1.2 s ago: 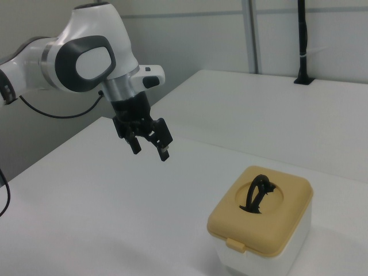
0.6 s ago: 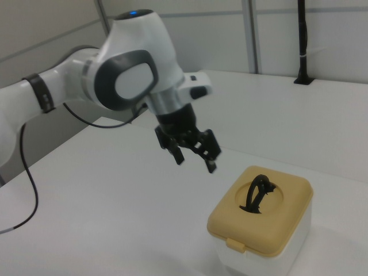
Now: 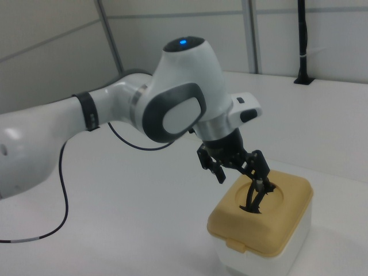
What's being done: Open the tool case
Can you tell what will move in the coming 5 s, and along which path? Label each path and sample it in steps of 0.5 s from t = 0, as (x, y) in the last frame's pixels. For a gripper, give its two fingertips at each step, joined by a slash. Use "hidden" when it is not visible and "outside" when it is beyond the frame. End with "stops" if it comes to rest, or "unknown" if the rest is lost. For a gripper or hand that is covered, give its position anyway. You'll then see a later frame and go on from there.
tan lid with black handle: (260, 210) (260, 210) (260, 210) (260, 210) (260, 198) (240, 188) (195, 180) (172, 193) (170, 208) (176, 212) (177, 212)
gripper: (260, 189)/(226, 183) (267, 197)/(235, 189) (262, 198)/(242, 192) (260, 197)/(257, 196) (262, 188)/(259, 187) (236, 160)/(233, 159) (189, 158)/(187, 157) (167, 180)/(165, 179) (170, 195)/(168, 195) (176, 200)/(171, 199) (179, 182)/(160, 179)

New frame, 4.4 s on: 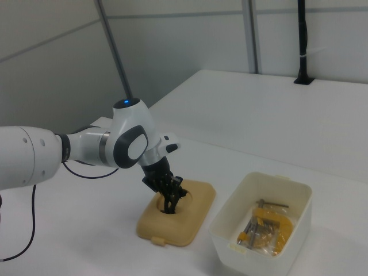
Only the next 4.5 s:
gripper: (173, 201)/(171, 201) (181, 188)/(165, 186) (177, 160)/(152, 156) (182, 162)/(154, 156) (180, 158)/(152, 151) (181, 162)/(153, 154) (184, 163)/(156, 154) stops

